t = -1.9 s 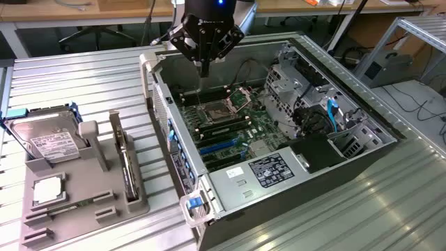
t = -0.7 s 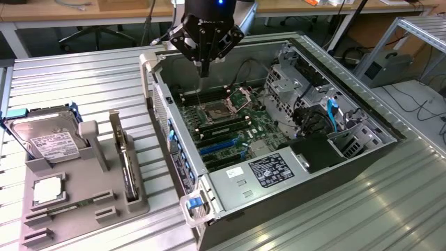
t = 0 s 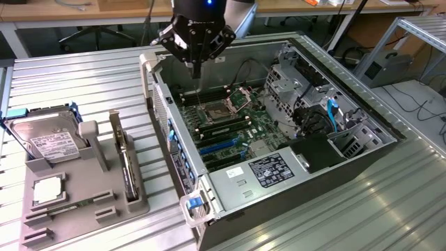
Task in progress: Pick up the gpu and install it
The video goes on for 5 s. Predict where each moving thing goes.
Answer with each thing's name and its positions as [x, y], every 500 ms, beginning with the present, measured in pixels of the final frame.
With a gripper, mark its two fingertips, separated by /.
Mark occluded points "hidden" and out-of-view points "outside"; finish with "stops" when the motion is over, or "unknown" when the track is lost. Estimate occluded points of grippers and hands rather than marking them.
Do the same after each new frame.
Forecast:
black two-finger gripper: [194, 79]/[199, 78] [182, 81]/[187, 80] [169, 83]/[174, 82] [154, 85]/[159, 85] [145, 87]/[150, 86] [131, 89]/[137, 89] [118, 92]/[123, 91] [111, 93]/[117, 92] [104, 94]/[110, 93] [104, 96]/[110, 95] [105, 98]/[110, 98]

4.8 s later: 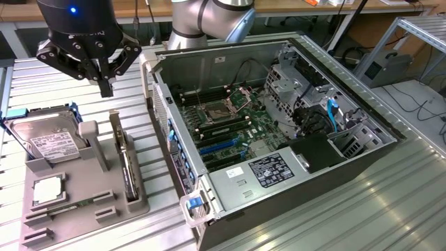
black two-finger gripper: [105, 97]/[110, 96] [105, 100]/[111, 100] [105, 104]/[111, 103] [105, 108]/[111, 107] [106, 112]/[112, 111] [106, 116]/[112, 115] [106, 120]/[112, 118] [106, 123]/[112, 121] [104, 123]/[110, 122] stops

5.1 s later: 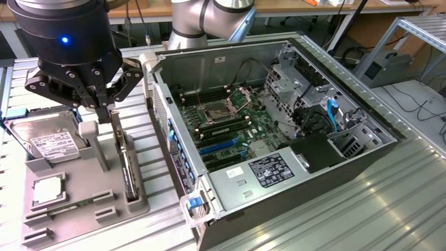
black two-finger gripper: [102, 123]/[108, 123] [102, 123]/[108, 123] [100, 124]/[110, 122] [95, 124]/[115, 121] [91, 125]/[120, 119] [88, 126]/[124, 120] [88, 128]/[124, 122] [90, 132]/[125, 126] [92, 136]/[126, 129] [93, 139]/[127, 132] [94, 142]/[128, 135]

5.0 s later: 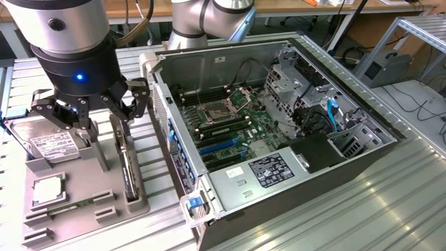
black two-finger gripper: [94, 142]/[128, 135] [95, 145]/[128, 138] [97, 148]/[129, 141] [98, 151]/[130, 144] [99, 154]/[130, 147] [101, 157]/[131, 150] [103, 160]/[132, 153] [104, 163]/[133, 156] [105, 165]/[133, 157] stops

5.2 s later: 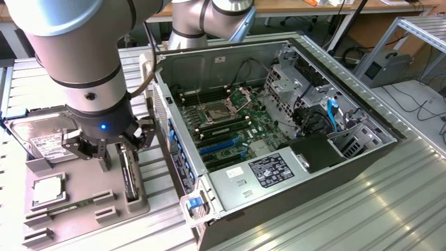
black two-finger gripper: [109, 167]/[137, 160] [110, 169]/[137, 162] [110, 171]/[137, 164] [111, 173]/[138, 166] [112, 174]/[138, 167] [112, 175]/[138, 168] [112, 175]/[139, 168] [113, 176]/[138, 169] [115, 175]/[137, 169] [117, 175]/[135, 170] [119, 174]/[134, 170]

